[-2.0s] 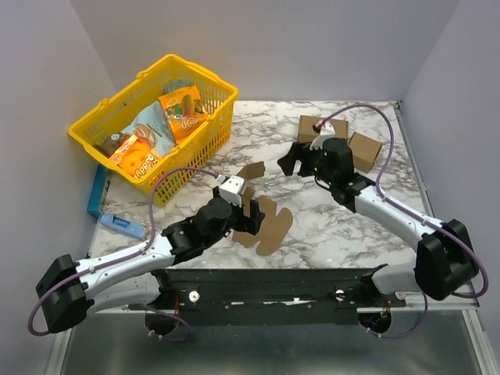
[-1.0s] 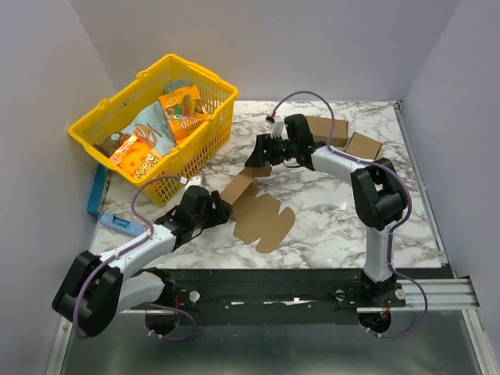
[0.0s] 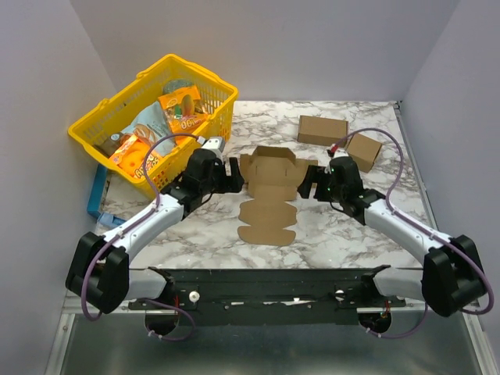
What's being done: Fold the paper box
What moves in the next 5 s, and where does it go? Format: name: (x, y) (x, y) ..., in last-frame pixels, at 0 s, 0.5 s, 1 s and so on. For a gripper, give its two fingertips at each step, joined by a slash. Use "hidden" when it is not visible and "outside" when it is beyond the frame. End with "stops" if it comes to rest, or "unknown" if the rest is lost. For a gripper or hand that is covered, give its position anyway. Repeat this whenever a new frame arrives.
unfolded brown cardboard box blank: (271, 191) (271, 191) (271, 191) (268, 195) (266, 199) (262, 202) (259, 206) (260, 211) (262, 216) (263, 213) (264, 208)
robot's left gripper: (222, 179)/(243, 180) (232, 160)/(252, 160) (235, 155)/(253, 157) (238, 159)/(248, 161) (242, 169)/(242, 169) (243, 160)/(243, 160) (245, 161)/(245, 161) (221, 166)/(242, 171) (211, 201)/(230, 200) (238, 219)/(250, 220) (251, 227)/(260, 228)
robot's right gripper: (299, 188)/(319, 190) (298, 186)/(316, 187) (283, 146)/(301, 145) (280, 146)/(299, 145) (279, 150)/(294, 140) (285, 171)/(297, 160) (284, 166)/(284, 166) (282, 172)/(282, 172) (284, 183)/(284, 183) (288, 170)/(288, 170) (278, 177)/(278, 177)

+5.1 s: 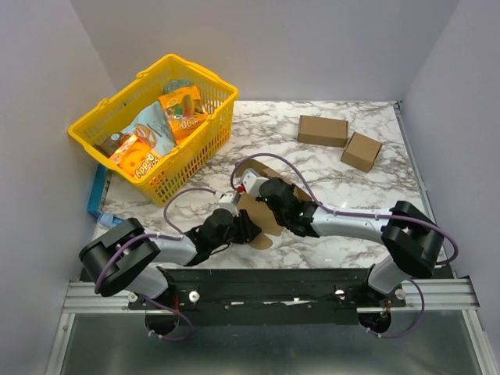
unfolded brown cardboard box blank: (264, 207) (267, 212) (268, 216) (269, 218) (269, 218) (269, 218) (269, 219) (269, 219) (271, 216) (279, 210) (281, 211)
robot's left gripper: (253, 228)/(261, 229) (249, 224)/(265, 227) (216, 184)/(237, 184) (241, 176)/(259, 176) (258, 179)/(272, 180) (264, 183)/(270, 183) (262, 186)/(269, 186) (260, 195)/(267, 195) (261, 194)/(267, 194) (260, 193)/(267, 194) (268, 171)/(284, 175)
robot's right gripper: (278, 178)/(278, 178) (280, 183)/(280, 183) (281, 186)/(281, 186) (280, 187)/(280, 187) (280, 188)/(280, 187) (277, 195)/(285, 184) (274, 201)/(294, 187) (265, 215)/(282, 222) (272, 180)/(292, 184) (281, 189)/(302, 175) (301, 176)/(323, 165)

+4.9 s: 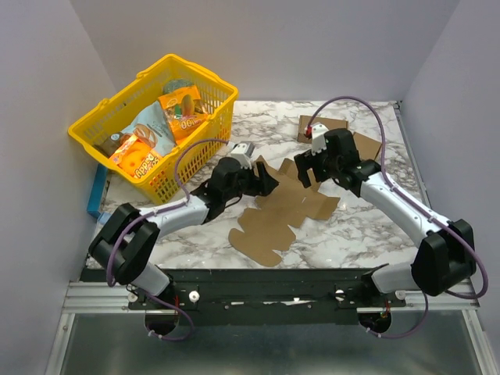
unfolded brown cardboard box blank: (281, 211) (281, 211) (281, 211) (267, 218) (271, 220) (274, 225) (275, 225) (274, 224) (271, 221) (267, 218) (265, 216)
robot's left gripper: (263, 180)/(278, 182) (277, 163)/(293, 171) (279, 158)/(291, 165) (283, 171)/(283, 171) (281, 169)/(281, 169) (278, 173)/(278, 173) (278, 174)/(278, 174) (278, 172)/(280, 175) (261, 167)/(274, 169) (266, 187)/(276, 183) (277, 190)/(284, 185)
robot's right gripper: (299, 177)/(320, 165) (304, 170)/(327, 160) (304, 176)/(326, 165) (301, 176)/(321, 164) (304, 178)/(320, 171) (305, 180)/(315, 180) (301, 184)/(310, 178) (297, 184)/(297, 184) (292, 184)/(292, 184) (288, 186)/(288, 186) (290, 187)/(290, 187)

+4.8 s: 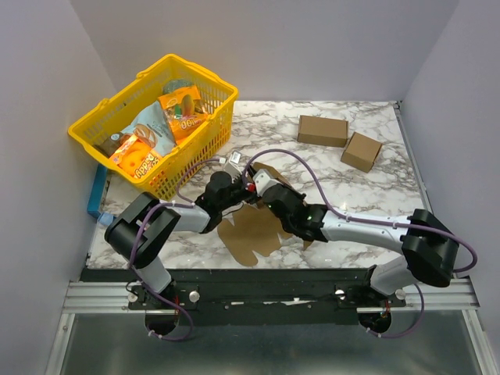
unfolded brown cardboard box blank: (266, 216) (265, 216) (269, 212) (273, 209) (275, 211) (276, 213) stops
robot's left gripper: (274, 189)/(281, 184) (279, 190)/(286, 185) (288, 185)/(289, 185) (289, 186)/(289, 186) (288, 189)/(288, 189) (288, 192)/(288, 192) (288, 192)/(288, 192) (287, 191)/(287, 191) (287, 191)/(287, 191) (275, 185)/(286, 184) (233, 176)/(252, 177)
robot's right gripper: (288, 188)/(288, 188) (290, 190)/(290, 190) (291, 191)/(291, 191) (282, 200)/(303, 183) (279, 192)/(303, 184) (280, 196)/(303, 189) (284, 202)/(308, 195) (288, 208)/(311, 201) (289, 207)/(307, 200) (290, 205)/(305, 196) (287, 205)/(298, 193)

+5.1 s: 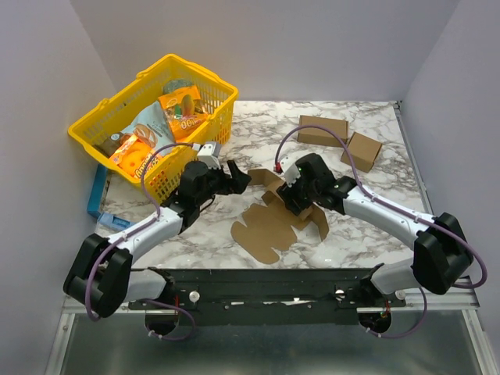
unfolded brown cardboard box blank: (277, 216) (277, 220) (279, 222) (280, 226) (283, 229) (281, 229) (280, 229) (279, 228) (278, 226) (278, 224) (278, 222)
robot's left gripper: (231, 175)/(250, 176) (245, 154)/(261, 157) (252, 170)/(263, 175) (255, 184)/(265, 190) (264, 193)/(273, 202) (263, 200)/(274, 212) (271, 198)/(280, 210) (273, 199)/(280, 209) (273, 199)/(277, 204) (275, 199)/(275, 199) (272, 194)/(272, 194)

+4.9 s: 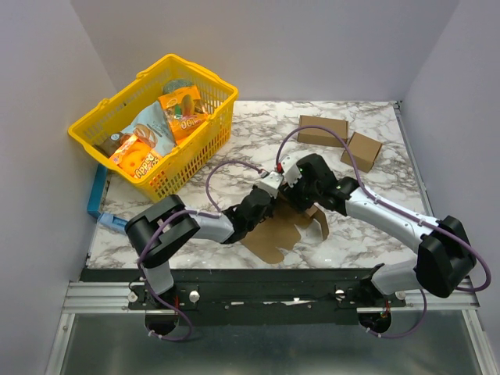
robot's left gripper: (273, 195)/(273, 195) (266, 195)/(266, 195) (255, 196)/(267, 199) (257, 192)/(272, 196) (265, 194)/(266, 194) (263, 193)/(265, 194) (256, 193)/(265, 194) (256, 190)/(269, 192) (265, 191)/(265, 191) (255, 197)/(255, 197) (254, 198)/(254, 198)
robot's right gripper: (289, 205)/(298, 195) (287, 202)/(296, 192) (285, 203)/(294, 194) (285, 204)/(294, 194) (284, 203)/(293, 193) (283, 201)/(292, 191) (283, 202)/(291, 192) (282, 203)/(292, 193) (285, 195)/(306, 183) (280, 191)/(302, 191) (274, 193)/(295, 197)

